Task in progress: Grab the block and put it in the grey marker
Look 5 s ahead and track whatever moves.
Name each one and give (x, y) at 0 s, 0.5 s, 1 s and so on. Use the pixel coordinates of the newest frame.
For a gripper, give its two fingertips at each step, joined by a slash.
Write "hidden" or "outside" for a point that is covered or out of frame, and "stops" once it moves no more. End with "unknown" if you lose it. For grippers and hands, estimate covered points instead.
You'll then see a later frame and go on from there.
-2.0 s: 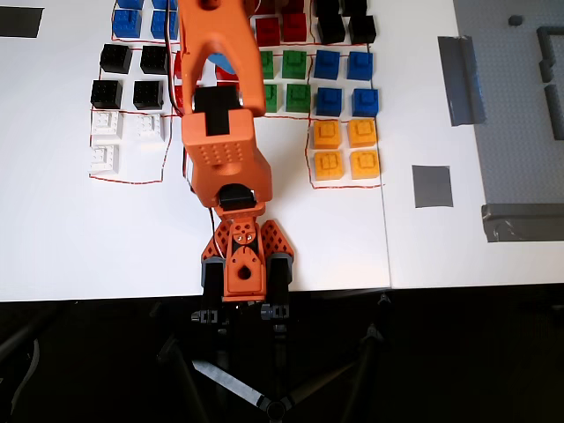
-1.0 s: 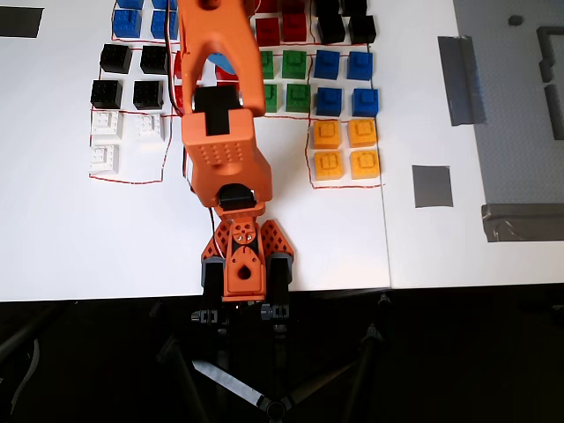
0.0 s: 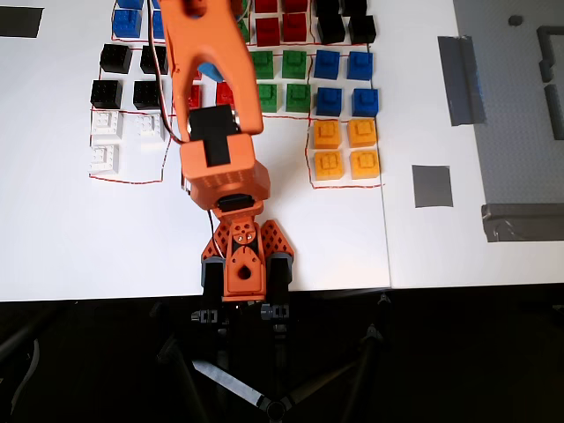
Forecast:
white block: (104, 159) (104, 159) (104, 159) hidden hidden (104, 159) (104, 159) (104, 159) hidden hidden (159, 130)
robot gripper: (200, 65)/(222, 62) (145, 99)/(164, 86) (108, 136)/(126, 113) (93, 160)/(110, 130) (90, 166)/(106, 135) (92, 169)/(107, 138) (95, 172)/(109, 142) (97, 172)/(110, 144) (98, 171)/(109, 147) (107, 165)/(119, 143) (150, 138)/(168, 122)

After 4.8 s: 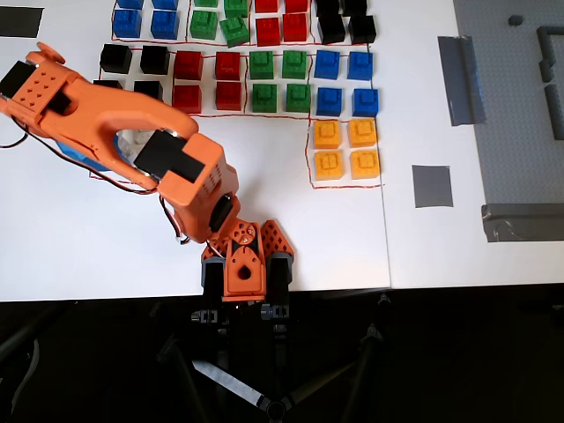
white block: (127, 147) (207, 104) hidden hidden hidden hidden hidden hidden hidden (434, 191) (434, 191)
robot gripper: (121, 158)/(133, 136) (195, 108)/(219, 100) (273, 120)/(292, 126) (350, 133)/(365, 151) (402, 153)/(412, 177) (424, 165)/(433, 190) (429, 171)/(436, 196) (427, 177)/(434, 204) (429, 173)/(437, 204) (421, 161)/(432, 194) (374, 121)/(394, 145)

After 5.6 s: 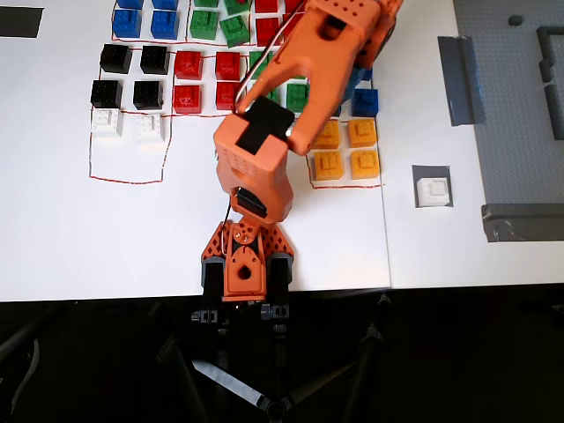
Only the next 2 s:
robot gripper: (321, 76)/(351, 90) (258, 70)/(289, 75) (221, 78)/(252, 78) (207, 77)/(238, 74) (205, 64)/(236, 62)

